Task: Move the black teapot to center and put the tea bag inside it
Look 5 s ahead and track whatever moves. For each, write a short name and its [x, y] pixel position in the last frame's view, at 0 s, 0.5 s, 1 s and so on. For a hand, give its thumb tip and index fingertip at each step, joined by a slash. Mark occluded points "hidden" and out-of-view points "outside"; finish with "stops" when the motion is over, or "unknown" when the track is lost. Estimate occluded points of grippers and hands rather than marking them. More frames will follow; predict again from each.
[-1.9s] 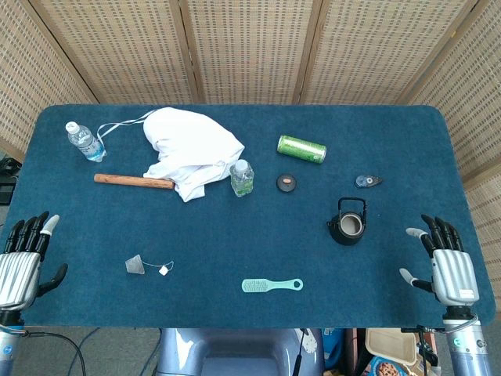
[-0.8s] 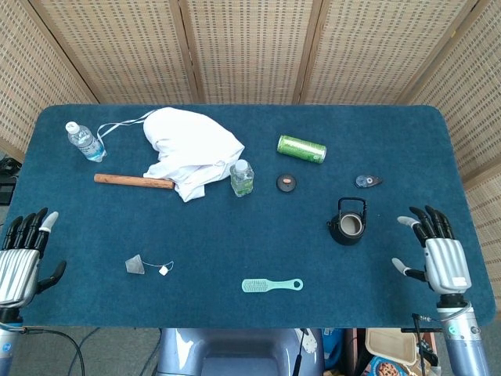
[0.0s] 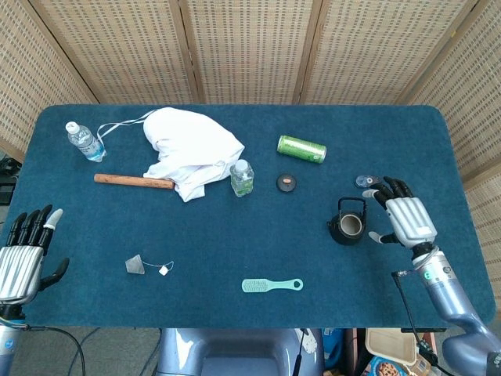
black teapot: [348, 224] [348, 224] [348, 224] [348, 224] [348, 224] [348, 227] [347, 232] [346, 235] stops
right robot hand: [369, 233]/[363, 194] [359, 221]/[352, 190] [346, 201]/[345, 187] [345, 199]/[346, 189] [347, 198]/[351, 192] [348, 199]/[353, 197] [348, 204]/[355, 203] [350, 222]/[357, 217] [349, 233]/[356, 226] [353, 237]/[361, 232] [348, 245]/[357, 238]

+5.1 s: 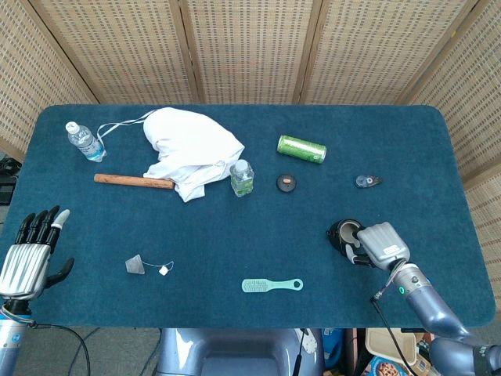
black teapot: [347, 237] [347, 237] [347, 237] [347, 237] [348, 239] [339, 246] [309, 256] [278, 263] [257, 255] [244, 250] [236, 251]
left robot hand: [72, 258]/[68, 211] [72, 259]/[68, 211] [73, 259]/[70, 211] [72, 259]/[68, 212] [70, 260]/[66, 212] [70, 260]/[66, 213] [71, 261]/[67, 214] [68, 263]/[64, 215] [64, 265]/[58, 217] [61, 266]/[54, 219] [59, 269]/[51, 221]
right robot hand: [348, 246]/[356, 239] [344, 250]/[352, 244] [343, 255]/[351, 247] [343, 255]/[350, 248] [341, 250]/[348, 243] [328, 246]/[336, 239] [298, 250]/[306, 243] [266, 255]/[273, 247] [243, 254]/[250, 246] [228, 250]/[236, 242] [221, 246]/[228, 239]

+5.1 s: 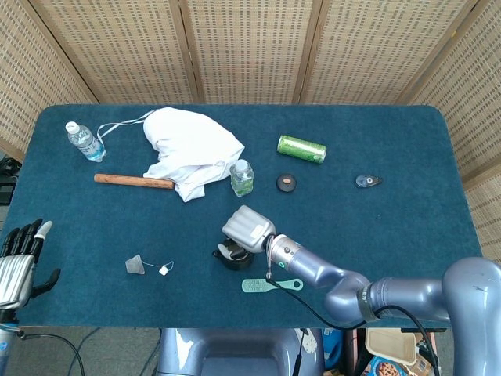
left robot hand: [58, 269]/[51, 222] [58, 271]/[50, 223] [59, 270]/[52, 223] [61, 270]/[54, 222] [65, 266]/[60, 218] [75, 263]/[76, 217] [91, 263]/[100, 221] [118, 272]/[131, 243] [142, 282]/[153, 258] [144, 280]/[153, 261] [153, 280]/[160, 262]
right robot hand: [219, 245]/[227, 238] [223, 246]/[230, 237] [227, 244]/[229, 230] [235, 233]/[234, 215] [271, 216]/[271, 201] [317, 207]/[320, 198] [358, 209]/[362, 204] [373, 210]/[376, 208] [376, 213]/[379, 210] stops

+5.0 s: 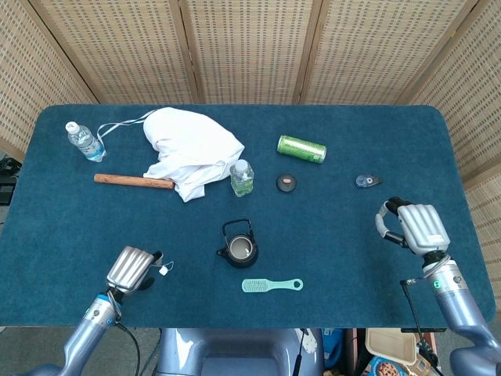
pyramid tea bag with string and tag: [142, 266] [142, 266] [142, 266] [142, 266] [142, 265] [142, 265] [142, 265] [147, 264] [160, 261] [177, 259] [189, 245]
left robot hand: [153, 280]/[160, 262] [159, 281]/[166, 263] [160, 279]/[167, 264] [163, 276]/[168, 265] [165, 274]/[170, 265] [168, 272]/[171, 265] [169, 272]/[171, 266] [170, 267]/[171, 261] [169, 259]/[171, 254] [172, 252]/[174, 248] [189, 240]/[189, 236]
right robot hand: [377, 215]/[380, 213] [382, 218]/[385, 215] [385, 219]/[388, 217] [387, 220]/[390, 217] stops

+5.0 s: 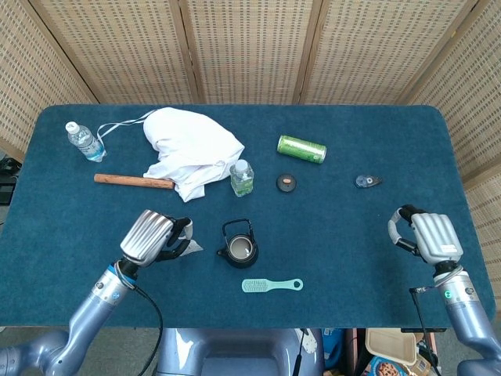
pyramid tea bag with string and tag: [189, 245] [220, 240] [226, 242] [224, 243] [230, 245] [240, 244] [241, 245] [238, 248] stops
left robot hand: [189, 240]/[189, 236] [205, 230]/[206, 225] [218, 229]/[220, 223] [224, 232]/[227, 226] [230, 233]/[233, 227] [234, 235]/[236, 229] [229, 243]/[233, 237] [217, 262]/[221, 256] [207, 267]/[211, 262] [200, 272]/[205, 267] [201, 274]/[215, 258]
right robot hand: [391, 222]/[393, 219] [391, 222]/[393, 217] [386, 224]/[385, 216] [387, 227]/[385, 218] [390, 229]/[388, 220] [395, 230]/[393, 221] stops

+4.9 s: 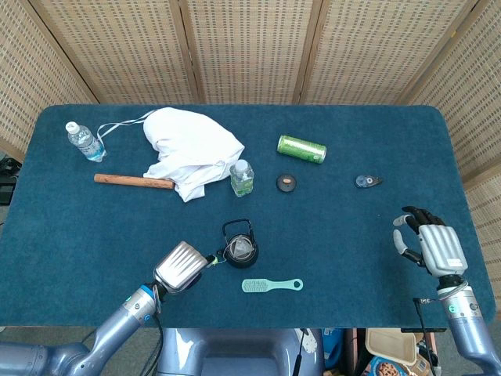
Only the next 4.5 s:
left robot hand: [200, 275]/[213, 260] [201, 271]/[223, 251] [210, 269]/[233, 248] [218, 269]/[239, 252] [221, 270]/[241, 255] [223, 271]/[243, 256] [214, 265]/[236, 246] [176, 246]/[195, 211] [122, 242]/[125, 200] [83, 255]/[78, 212]
right robot hand: [396, 230]/[394, 223] [395, 230]/[392, 223] [394, 231]/[392, 223] [398, 231]/[395, 224] [399, 231]/[396, 225] [400, 232]/[397, 225] [400, 231]/[397, 224] [396, 230]/[393, 222] [398, 233]/[398, 219] [399, 242]/[400, 227]

